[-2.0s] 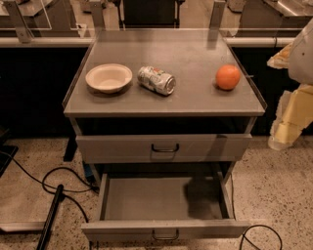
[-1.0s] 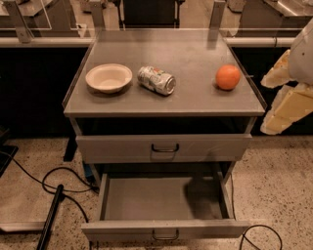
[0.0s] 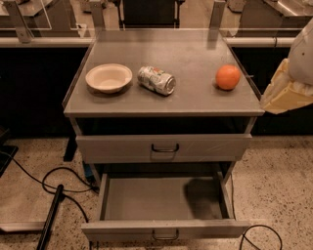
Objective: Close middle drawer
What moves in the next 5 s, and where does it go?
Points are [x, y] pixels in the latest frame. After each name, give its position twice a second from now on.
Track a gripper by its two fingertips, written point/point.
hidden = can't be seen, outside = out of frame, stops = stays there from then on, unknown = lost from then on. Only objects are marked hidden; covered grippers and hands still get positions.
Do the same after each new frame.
robot gripper: [261, 102]/[264, 107] [270, 100]/[272, 105] [279, 98]/[281, 103] [285, 104]/[287, 110] [285, 127]/[287, 132] [285, 128]/[288, 133] [279, 147]/[282, 152] [258, 178]/[261, 183] [248, 198]/[251, 203] [243, 214]/[246, 218] [239, 229]/[241, 234]

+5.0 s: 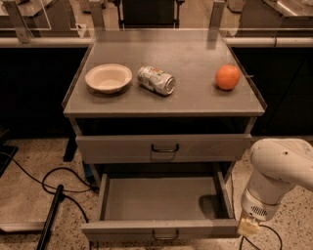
grey drawer with black handle: [164, 206] [164, 206] [164, 206] [164, 206] [164, 206] [164, 206] [164, 205] [164, 203] [163, 201] [163, 198] [163, 193]
robot gripper: [239, 229]/[241, 234] [233, 236]/[235, 240] [229, 244]/[232, 248] [223, 246]/[226, 248] [222, 239]/[225, 243] [220, 234]/[224, 239] [217, 235]/[221, 240] [216, 232]/[220, 237] [216, 229]/[219, 234] [215, 225]/[217, 233] [216, 218]/[213, 238]

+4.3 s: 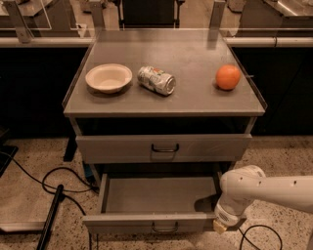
grey drawer with black handle: [163, 200] [163, 195] [163, 190] [163, 187] [163, 187] [163, 187] [163, 187] [163, 187] [163, 185] [163, 183] [162, 181]
robot gripper: [215, 227]/[219, 231] [216, 220]/[215, 236] [216, 213]/[211, 241] [217, 208]/[208, 244] [216, 213]/[212, 240] [216, 221]/[218, 232] [216, 220]/[219, 225] [215, 214]/[218, 219] [214, 209]/[217, 214] [213, 207]/[216, 211] [212, 204]/[215, 208]

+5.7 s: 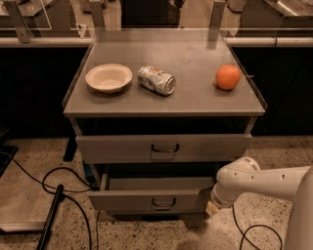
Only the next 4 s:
grey drawer with black handle: [162, 181] [162, 172] stops
robot gripper: [213, 199]/[209, 213] [218, 187]/[201, 222] [216, 189]/[202, 220] [214, 192]/[205, 216] [212, 194]/[208, 210] [210, 196]/[211, 204] [207, 194]/[210, 199] stops

